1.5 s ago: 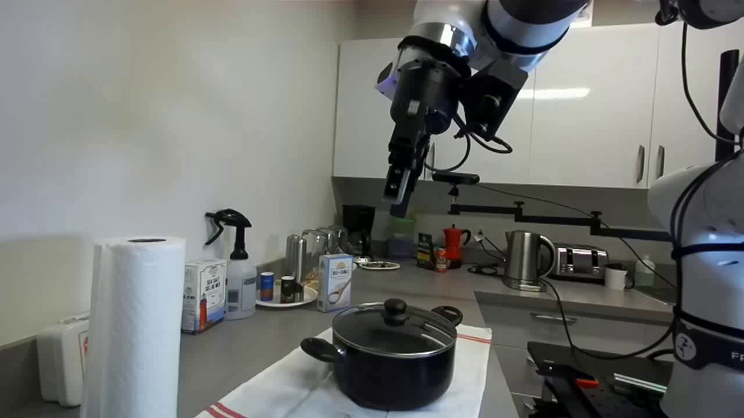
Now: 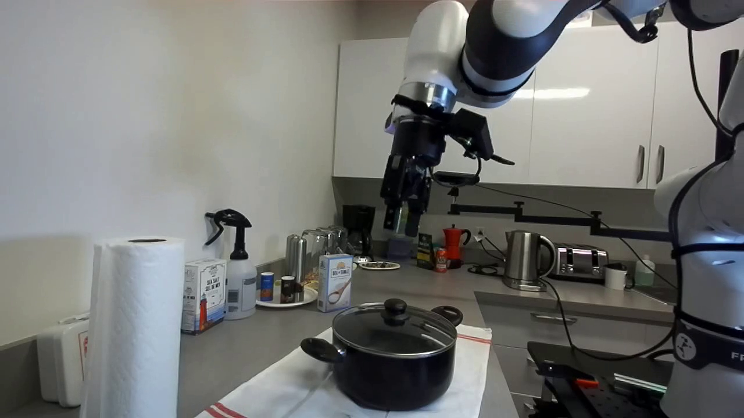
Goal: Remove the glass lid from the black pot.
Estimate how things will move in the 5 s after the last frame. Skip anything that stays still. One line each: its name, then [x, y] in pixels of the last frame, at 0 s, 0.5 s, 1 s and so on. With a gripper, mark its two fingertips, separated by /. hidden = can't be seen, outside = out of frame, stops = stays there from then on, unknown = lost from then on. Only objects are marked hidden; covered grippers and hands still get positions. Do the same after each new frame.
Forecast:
glass pot lid: [394, 329] [394, 329] [394, 329] [394, 329] [394, 329] [394, 327] [394, 322] [393, 316] [392, 325] [396, 373] [390, 406]
gripper: [408, 236]/[389, 235] [426, 260]/[399, 264] [430, 282]/[400, 289] [424, 294]/[392, 302] [416, 298]/[384, 307] [409, 305]/[388, 310] [407, 305]/[389, 310] [408, 288]/[392, 292] [405, 290]/[390, 296] [408, 330]/[397, 345] [402, 377]/[397, 404]

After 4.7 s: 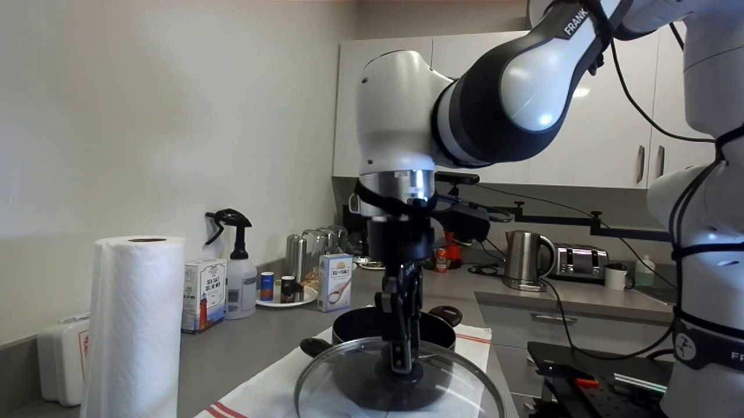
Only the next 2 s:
glass pot lid: [399, 392] [386, 413] [356, 417] [339, 417] [332, 417]
gripper: [409, 348]/[400, 368] [395, 388]/[390, 417] [368, 415]/outside outside outside

